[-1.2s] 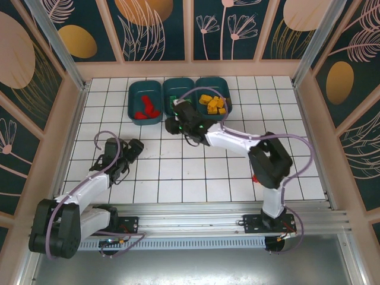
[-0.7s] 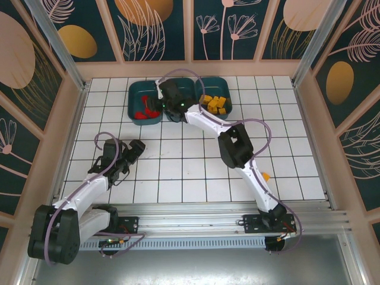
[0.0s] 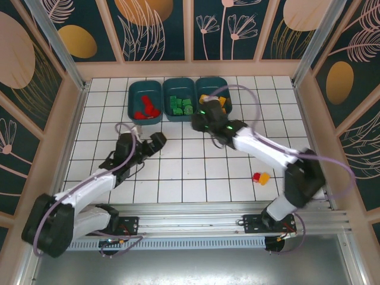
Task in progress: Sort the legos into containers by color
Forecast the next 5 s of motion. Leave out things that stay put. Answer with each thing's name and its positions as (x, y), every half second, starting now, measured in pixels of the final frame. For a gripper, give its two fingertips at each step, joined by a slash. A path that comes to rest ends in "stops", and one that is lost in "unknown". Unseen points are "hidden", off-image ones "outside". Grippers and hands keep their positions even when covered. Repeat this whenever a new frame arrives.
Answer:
red lego brick: (256, 178) (256, 178) (254, 177) (248, 175) (245, 175) hidden hidden (154, 113) stops
robot's left gripper: (152, 146)/(164, 137) (181, 146)/(195, 141) (181, 145)/(194, 140) (181, 146)/(194, 141) (181, 145)/(195, 140) (175, 144)/(190, 139) (127, 154)/(137, 139) (132, 161)/(142, 147) (135, 154)/(145, 141) (163, 146)/(175, 140) (169, 142)/(181, 136)
robot's right gripper: (195, 119)/(207, 119) (258, 152)/(270, 161) (247, 164)/(258, 174) (237, 166)/(247, 174) (238, 167)/(248, 173) (235, 169)/(239, 171) (178, 122)/(182, 122) (148, 105)/(152, 105) (154, 108)/(163, 106) (241, 135)/(255, 142) (265, 160)/(277, 172)

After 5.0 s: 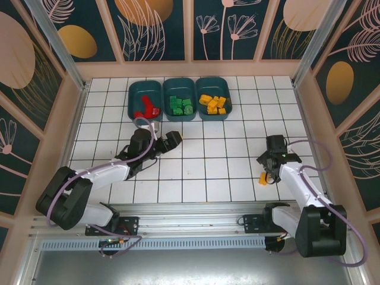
yellow lego brick: (264, 178) (255, 173) (247, 167) hidden hidden hidden hidden (212, 105) stops
robot's left gripper: (169, 142)/(181, 136) (168, 141)/(180, 135) (163, 141)/(176, 134) (142, 148)/(154, 135) (137, 132)/(151, 120) (109, 136)/(124, 122) (97, 132)/(114, 117) (97, 127)/(121, 121) (113, 122)/(136, 122) (92, 125)/(114, 119) (96, 135)/(117, 129)
robot's right gripper: (265, 161)/(276, 173) (251, 170)/(262, 180) (245, 160)/(249, 163) (217, 100)/(222, 102) (199, 86)/(213, 90) (145, 113)/(161, 112) (140, 119)/(159, 110) (172, 118)/(187, 107) (219, 115)/(238, 107) (248, 131)/(268, 129) (251, 132)/(270, 131)

